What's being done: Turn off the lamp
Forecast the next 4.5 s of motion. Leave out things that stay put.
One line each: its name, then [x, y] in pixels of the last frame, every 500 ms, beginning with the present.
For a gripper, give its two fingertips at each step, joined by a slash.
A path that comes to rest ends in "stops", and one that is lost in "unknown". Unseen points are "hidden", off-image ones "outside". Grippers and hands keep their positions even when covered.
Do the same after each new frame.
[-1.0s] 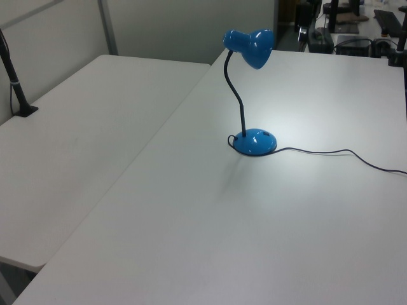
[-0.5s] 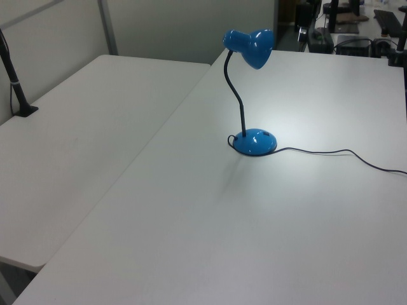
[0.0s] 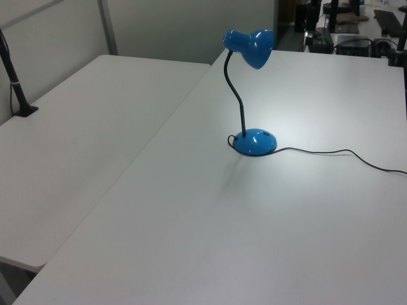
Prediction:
gripper: [310, 34]/[308, 45] [312, 59]/[318, 72] [304, 100]/[305, 102] [285, 121]/[285, 121] [274, 126]/[274, 126] [271, 130]/[271, 130] [268, 134]/[268, 134] [279, 142]/[279, 143] [305, 137]/[305, 138] [336, 88]/[335, 96]

